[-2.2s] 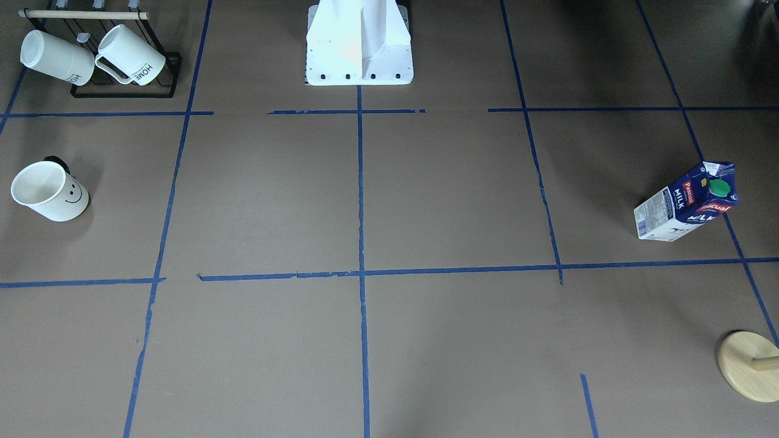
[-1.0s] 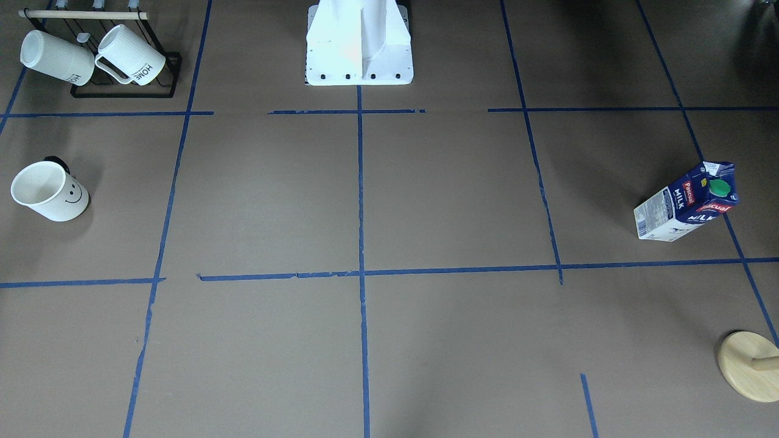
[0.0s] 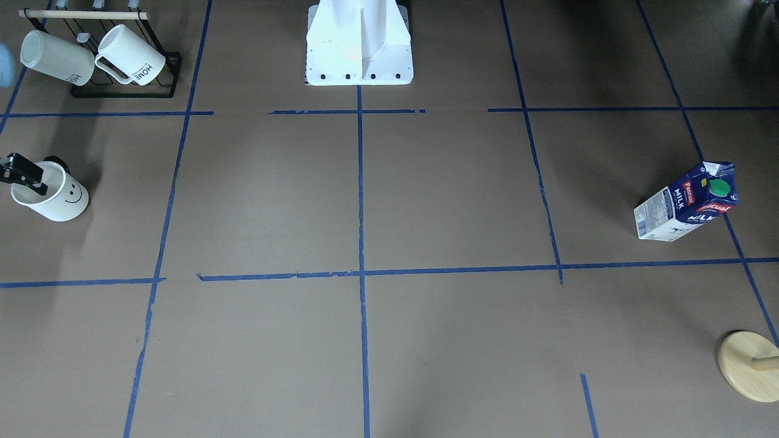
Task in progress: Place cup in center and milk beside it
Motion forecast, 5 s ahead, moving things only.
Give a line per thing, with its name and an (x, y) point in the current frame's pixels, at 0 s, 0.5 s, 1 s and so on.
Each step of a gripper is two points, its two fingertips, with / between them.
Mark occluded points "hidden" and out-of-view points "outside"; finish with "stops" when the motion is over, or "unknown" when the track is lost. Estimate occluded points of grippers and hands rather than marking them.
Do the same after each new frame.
white cup with black handle: (50, 190) (62, 189) (186, 177) (299, 186) (358, 211) (369, 219) stops
robot's left gripper: outside outside outside outside outside outside outside outside/(735, 107) (742, 149)/(692, 143) (740, 183)/(690, 179) (741, 191)/(692, 187)
robot's right gripper: (43, 191)/outside (42, 195)/(29, 196) (144, 174)/(141, 174) (288, 177)/(285, 177) (341, 208)/(338, 208) (354, 208)/(341, 207) (297, 183)/(253, 179) (118, 163)/(72, 168) (83, 157)/(37, 164) stops

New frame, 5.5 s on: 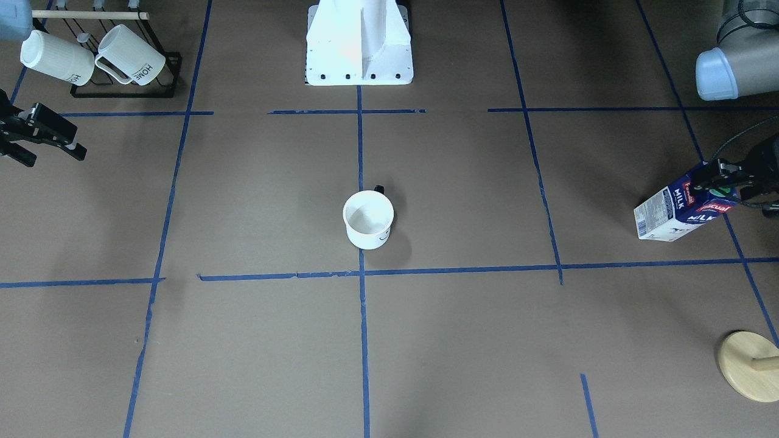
blue and white milk carton: (686, 203) (648, 184) (610, 166) (555, 161) (481, 173) (422, 185) (417, 198) stops
robot's left gripper: (741, 195)/(693, 191) (726, 194)/(684, 191) (687, 171)/(665, 170) (531, 120)/(511, 122) (457, 148)/(437, 151) (432, 172)/(412, 176) (421, 187)/(400, 191) (431, 177)/(383, 186) (478, 135)/(425, 140) (612, 93)/(555, 91) (696, 89)/(637, 87)

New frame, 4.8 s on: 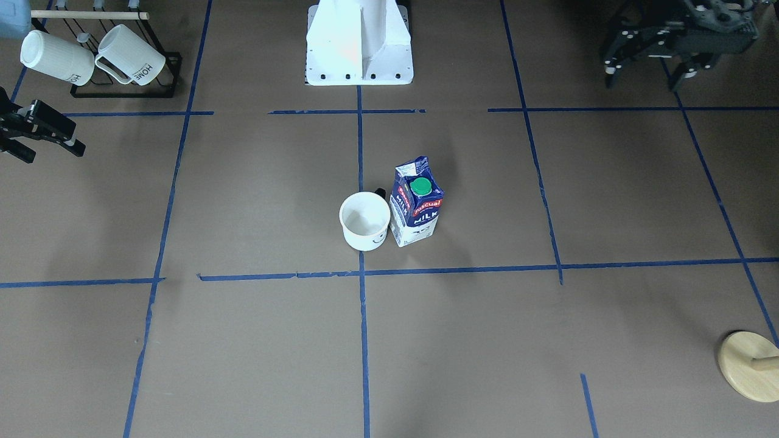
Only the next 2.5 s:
robot's left gripper: (666, 89)/(607, 87) (708, 91)/(650, 89) (778, 110)/(718, 103) outside stops
robot's right gripper: (82, 153)/(36, 159) (49, 147)/(2, 154) (4, 145)/outside outside outside outside

